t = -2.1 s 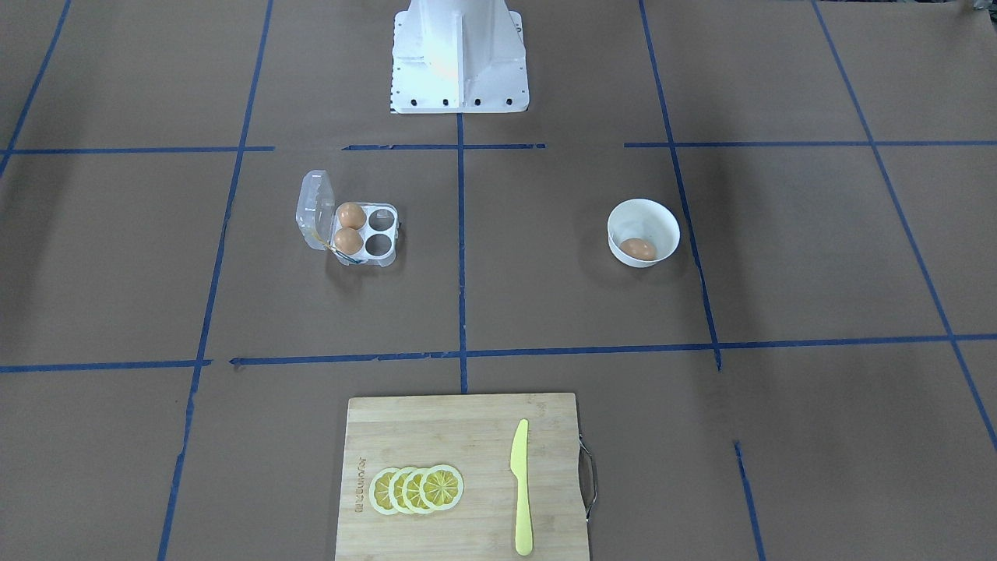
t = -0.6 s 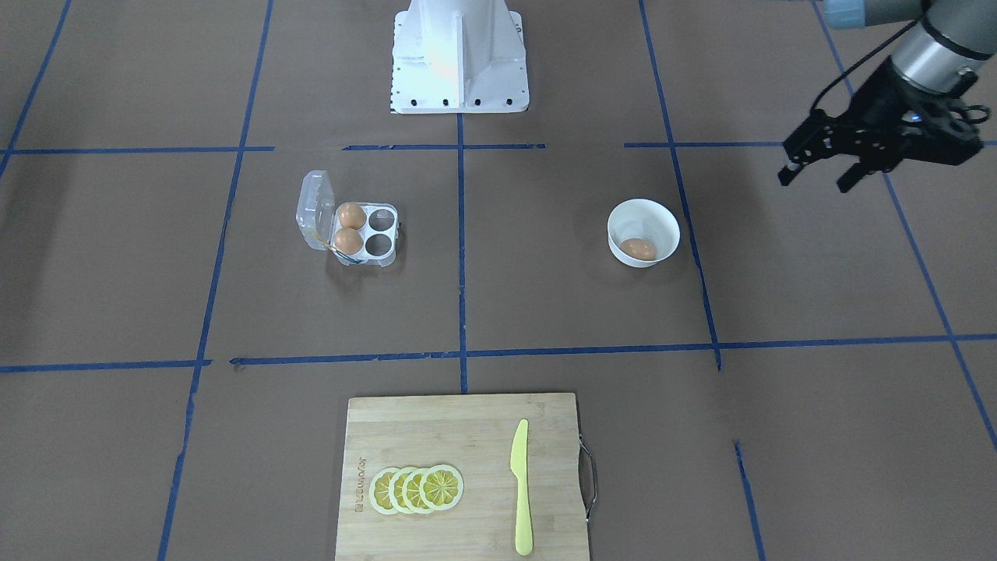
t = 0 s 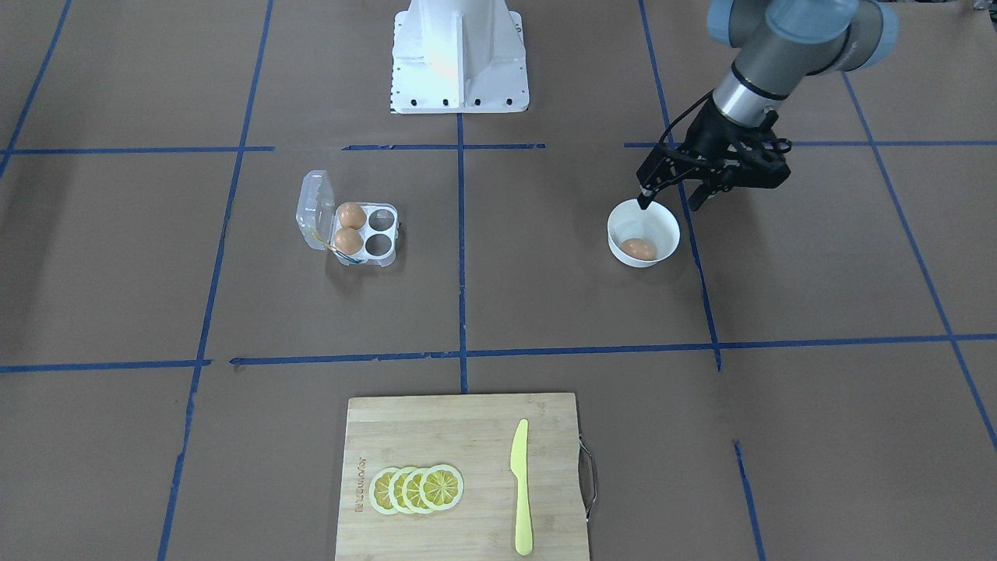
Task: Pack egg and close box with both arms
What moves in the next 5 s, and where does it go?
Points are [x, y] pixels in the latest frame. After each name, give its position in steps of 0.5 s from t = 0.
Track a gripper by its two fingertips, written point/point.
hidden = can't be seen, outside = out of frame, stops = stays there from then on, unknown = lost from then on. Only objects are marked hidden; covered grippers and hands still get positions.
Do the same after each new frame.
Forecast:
brown egg: [637, 249] [637, 249] [637, 249] [638, 249] [641, 249] [642, 249] [642, 252] [643, 255] [603, 240] [554, 220] [506, 201]
robot's left gripper: [691, 208]/[644, 206] [666, 231]/[625, 232] [658, 231]/[618, 233] [655, 232]/[615, 234] [661, 238]/[621, 241] [660, 245]/[620, 248] [659, 254]/[618, 258] [656, 257]/[622, 260] [662, 253]/[628, 255] [658, 218]/[622, 220] [538, 206]/[502, 200]

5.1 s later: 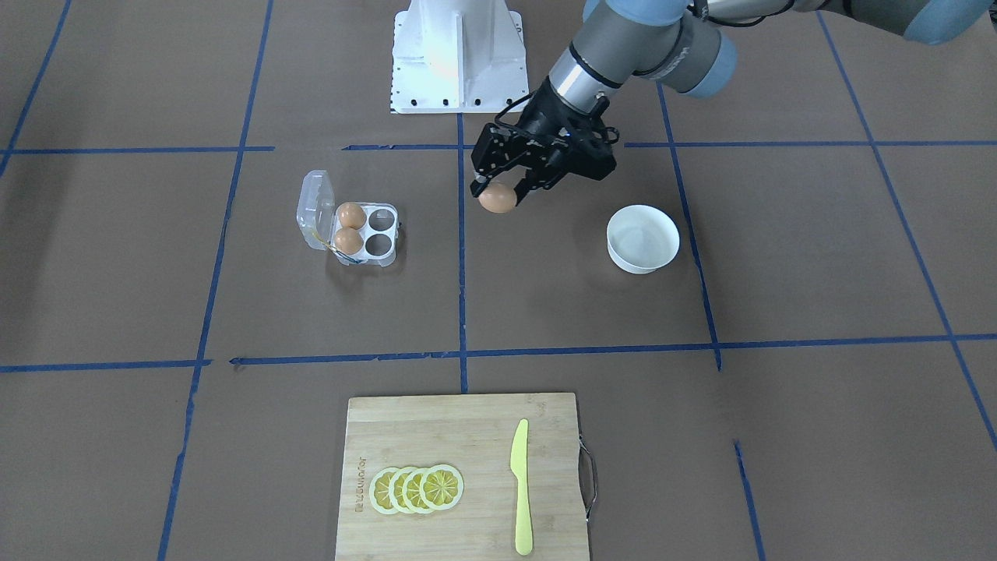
brown egg: [497, 198] [420, 212] [371, 224] [374, 230] [375, 235] stops
robot's left gripper: [512, 205]/[477, 197] [409, 212]/[375, 203] [381, 228]/[346, 220] [391, 227]/[343, 216] [414, 224]/[362, 213] [493, 231]/[438, 221] [635, 258]/[573, 253] [760, 284]/[691, 279] [833, 291]/[762, 282] [890, 288]/[819, 276] [966, 279]/[892, 269]
robot's right gripper: outside outside outside outside outside outside [172, 232]/[139, 235] [268, 204]/[268, 204] [378, 193]/[378, 193] [434, 179]/[433, 179] [366, 222]/[318, 224]

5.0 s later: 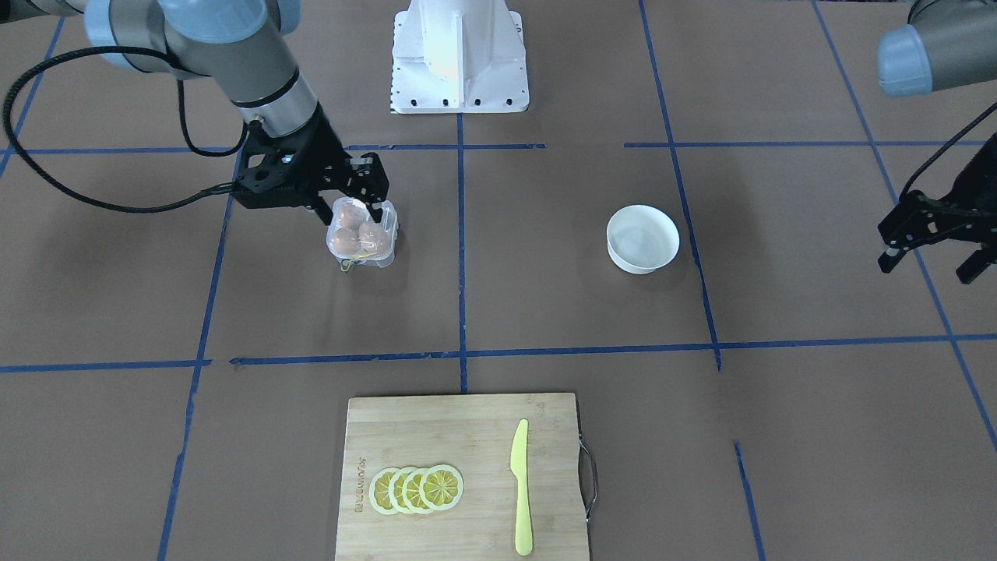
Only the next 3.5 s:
robot's left gripper: [957, 280]/[884, 269] outside/[950, 265] outside/[995, 254] outside outside outside stops
robot's right gripper: [376, 218]/[334, 221] [173, 259]/[102, 261] outside outside outside outside stops

